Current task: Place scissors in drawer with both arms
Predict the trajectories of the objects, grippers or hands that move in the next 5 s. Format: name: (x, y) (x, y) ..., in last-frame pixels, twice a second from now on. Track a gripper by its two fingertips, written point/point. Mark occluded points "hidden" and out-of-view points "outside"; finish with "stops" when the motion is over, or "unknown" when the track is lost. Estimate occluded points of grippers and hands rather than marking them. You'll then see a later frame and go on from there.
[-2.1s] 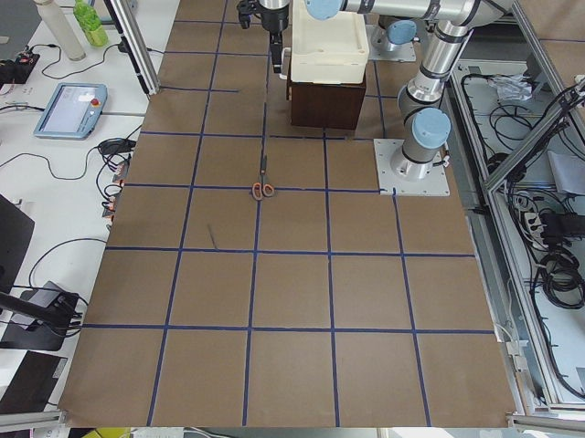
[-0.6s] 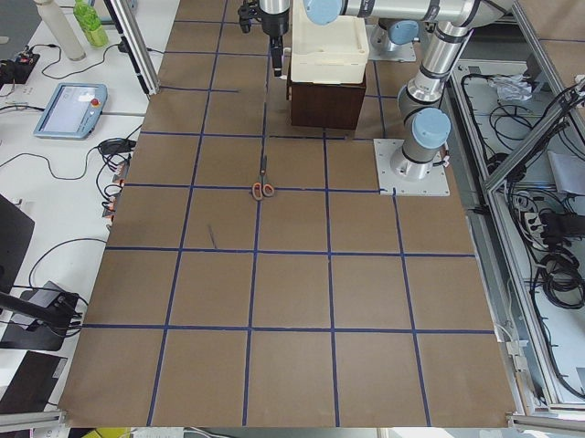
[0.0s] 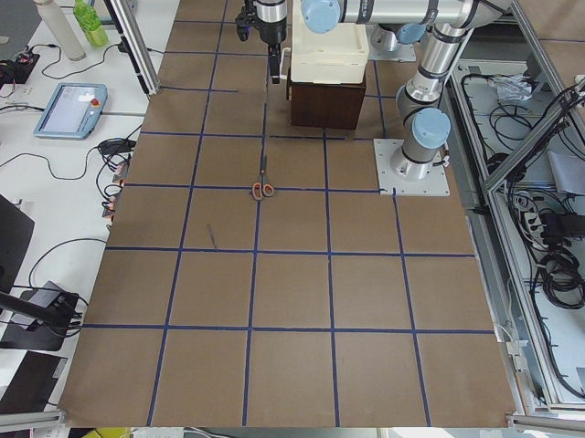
robot's left gripper: (276, 84)/(276, 65) (272, 110)/(276, 91) (263, 138)/(274, 119) (257, 160)/(273, 143) (255, 166)/(274, 152) (254, 168)/(276, 157) (250, 171)/(273, 162) (248, 173)/(271, 164) (249, 174)/(273, 168) (252, 176)/(275, 172) (253, 178)/(276, 176)
robot's right gripper: (259, 28)/(249, 16) (266, 37)/(250, 31) (276, 48)/(259, 48) (284, 54)/(267, 55) (287, 55)/(270, 56) (289, 56)/(272, 58) (290, 57)/(273, 60) (289, 58)/(271, 61) (288, 60)/(271, 62) (284, 61)/(266, 63) (275, 61)/(257, 62)

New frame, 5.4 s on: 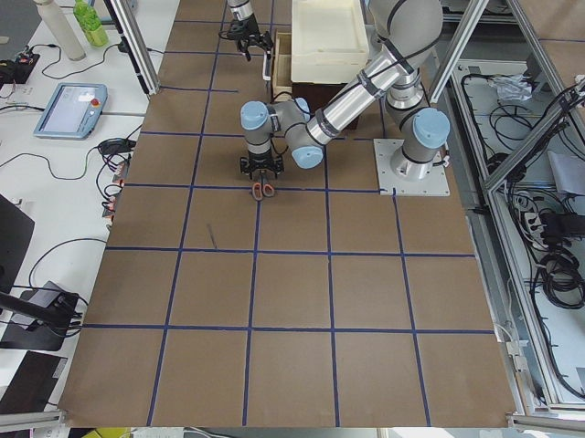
orange-handled scissors: (263, 182) (263, 182) (262, 182) (260, 181) (257, 177) (254, 170) (251, 162) (247, 147) (247, 123) (247, 99) (252, 78)
wooden drawer with white handle: (297, 68) (290, 68) (282, 68) (277, 69) (273, 70) stops
robot's left gripper: (253, 178)/(276, 177) (254, 178)/(275, 177) (258, 179)/(269, 178) (257, 177)/(265, 177) (251, 173)/(259, 172) (246, 164)/(255, 164) (246, 159)/(254, 159) (243, 144)/(251, 144) (237, 121)/(245, 121) (235, 96)/(242, 95) (246, 71)/(253, 69)
robot's right gripper: (269, 61)/(251, 62) (261, 62)/(243, 63) (253, 61)/(235, 61) (248, 62)/(230, 61) (244, 63)/(226, 62) (240, 64)/(222, 63) (237, 64)/(219, 63) (235, 57)/(217, 55) (233, 37)/(214, 33) (245, 6)/(228, 0) outside

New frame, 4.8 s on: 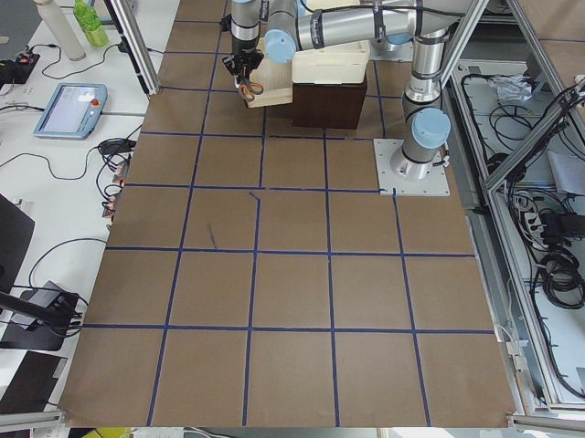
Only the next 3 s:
orange-handled scissors: (248, 83) (259, 68) (263, 67) (267, 68) (265, 72) (263, 76) (261, 79)
robot's left gripper: (240, 80)/(247, 78) (253, 64)/(261, 63) (258, 66)/(265, 64) (261, 66)/(268, 65) (262, 67)/(271, 66) (253, 58)/(274, 53) (247, 60)/(269, 51)

